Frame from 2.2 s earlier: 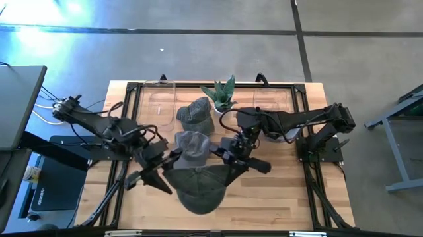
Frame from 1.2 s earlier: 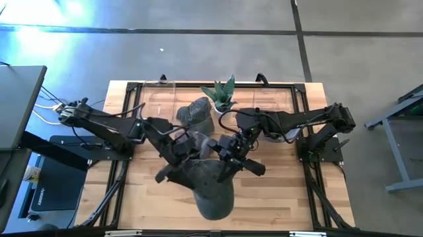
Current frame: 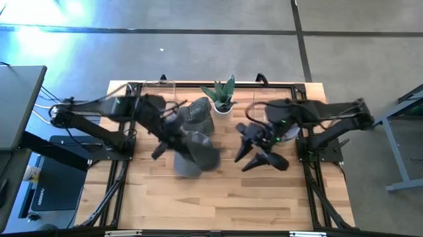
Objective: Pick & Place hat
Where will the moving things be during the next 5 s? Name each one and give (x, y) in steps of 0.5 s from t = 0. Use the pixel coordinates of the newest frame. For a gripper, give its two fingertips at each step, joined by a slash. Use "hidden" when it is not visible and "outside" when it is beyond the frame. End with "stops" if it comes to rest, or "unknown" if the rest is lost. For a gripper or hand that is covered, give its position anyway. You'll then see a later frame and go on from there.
dark green baseball cap: (199, 153) (168, 109) (159, 104) (156, 114) (153, 119) (151, 120) stops
robot's left gripper: (190, 152)/(190, 152) (170, 103)/(170, 103) (163, 101)/(163, 101) (160, 120)/(160, 120) (153, 132)/(151, 141) (151, 119)/(152, 131) (145, 127)/(147, 130) (142, 125)/(143, 127) (150, 104)/(154, 108) (166, 123)/(168, 129) (172, 137)/(173, 143)
robot's right gripper: (244, 171)/(236, 163) (251, 172)/(246, 164) (247, 169)/(242, 161) (238, 161)/(235, 152) (231, 160)/(228, 151) (230, 161)/(227, 153) (230, 161)/(227, 153) (230, 161)/(227, 153) (218, 161)/(216, 153) (205, 151)/(206, 145) (193, 147)/(193, 143)

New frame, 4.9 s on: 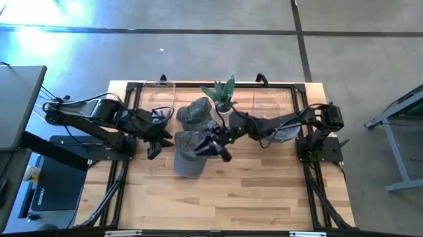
blue-gray baseball cap: (192, 153) (192, 153) (201, 165) (209, 177) (217, 189) (234, 185) (248, 190) (253, 198) (248, 201) (242, 198) (242, 192)
robot's left gripper: (172, 138)/(173, 144) (168, 132)/(170, 139) (167, 134)/(169, 140) (183, 142)/(182, 149) (213, 167)/(207, 179) (219, 183)/(209, 192) (235, 151)/(233, 159) (249, 172)/(244, 181) (233, 200)/(233, 200) (237, 192)/(237, 192) (243, 180)/(243, 180)
robot's right gripper: (197, 155)/(195, 151) (206, 135)/(211, 131) (198, 155)/(200, 152) (204, 172)/(203, 172) (222, 181)/(221, 181) (238, 185)/(238, 185) (257, 187)/(257, 186) (262, 190)/(262, 190) (270, 189)/(269, 188) (271, 188)/(264, 180) (259, 192)/(250, 178)

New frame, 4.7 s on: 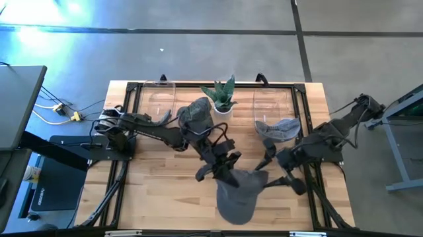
blue-gray baseball cap: (240, 195) (243, 190) (247, 185) (250, 180) (250, 187) (247, 187) (250, 187) (245, 190) (241, 192) (240, 191) (241, 186)
robot's left gripper: (239, 188)/(239, 188) (242, 181)/(242, 181) (244, 179)/(241, 182) (252, 171)/(246, 180) (245, 183)/(239, 190) (241, 173)/(238, 176) (252, 175)/(244, 183) (242, 188)/(241, 189) (240, 191)/(239, 191) (242, 184)/(242, 184) (243, 171)/(243, 171)
robot's right gripper: (264, 187)/(255, 173) (264, 195)/(258, 188) (259, 187)/(257, 185) (254, 181)/(254, 181) (257, 183)/(257, 183) (263, 182)/(263, 181) (257, 176)/(257, 176) (261, 179)/(261, 179) (266, 183)/(264, 180) (256, 188)/(248, 174) (264, 198)/(255, 188)

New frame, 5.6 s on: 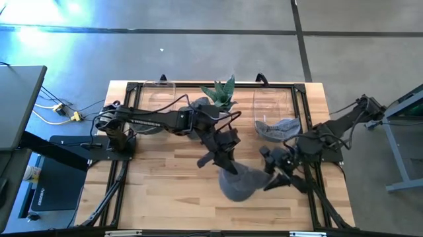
blue-gray baseball cap: (243, 181) (252, 168) (261, 154) (267, 137) (272, 115) (274, 107) (272, 122) (273, 124) (274, 127) (275, 129) (276, 130)
robot's left gripper: (237, 173)/(237, 173) (241, 170)/(241, 170) (241, 167)/(236, 171) (239, 159)/(233, 165) (240, 157)/(235, 163) (240, 157)/(235, 163) (239, 157)/(234, 164) (239, 157)/(234, 164) (238, 157)/(234, 164) (239, 157)/(235, 163) (240, 151)/(238, 158)
robot's right gripper: (265, 191)/(260, 185) (253, 178)/(248, 170) (259, 173)/(259, 173) (279, 124)/(278, 123) (277, 105)/(277, 105) (269, 108)/(269, 108) (276, 121)/(276, 120) (281, 135)/(280, 128) (271, 132)/(272, 123) (279, 141)/(279, 139) (279, 139)/(279, 134)

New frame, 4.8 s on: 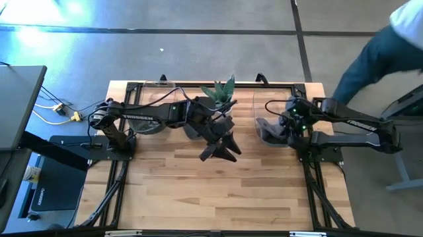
dark green baseball cap: (196, 117) (196, 117) (196, 117) (196, 117) (196, 117) (196, 117) (196, 117) (196, 117) (197, 118) (199, 124) (211, 154)
robot's left gripper: (240, 155)/(236, 161) (242, 141)/(242, 148) (242, 139)/(242, 147) (242, 140)/(242, 147) (253, 148)/(253, 155) (260, 138)/(264, 144) (253, 139)/(256, 146) (220, 139)/(222, 147) (201, 138)/(204, 146) (201, 126)/(204, 129) (210, 150)/(211, 152)
robot's right gripper: (279, 142)/(279, 138) (273, 133)/(273, 129) (267, 134)/(267, 134) (257, 132)/(257, 132) (273, 129)/(273, 129) (293, 139)/(293, 138) (273, 129)/(273, 129) (296, 140)/(296, 140) (278, 126)/(278, 126) (269, 134)/(269, 134) (265, 140)/(265, 140)

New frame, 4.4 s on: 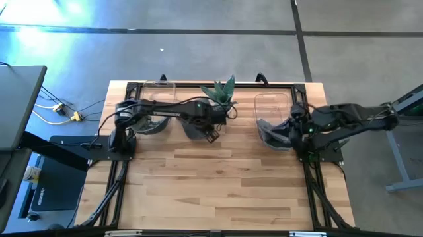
dark green baseball cap: (197, 118) (208, 148) (218, 173) (219, 176) (219, 178) (220, 180) (216, 173) (217, 169) (217, 165) (217, 165) (215, 169)
robot's left gripper: (201, 125)/(205, 130) (207, 142)/(208, 144) (217, 173)/(218, 175) (209, 151)/(214, 156) (208, 154)/(215, 159) (214, 168)/(214, 169) (222, 164)/(222, 164) (227, 165)/(227, 166) (225, 161)/(225, 161) (223, 161)/(223, 161) (219, 153)/(219, 153)
robot's right gripper: (271, 131)/(271, 131) (266, 140)/(266, 140) (265, 141)/(265, 141) (258, 151)/(258, 150) (258, 158)/(258, 158) (258, 158)/(258, 158) (258, 159)/(258, 159) (245, 167)/(243, 155) (237, 176)/(234, 164) (239, 161)/(238, 149) (243, 186)/(238, 177)

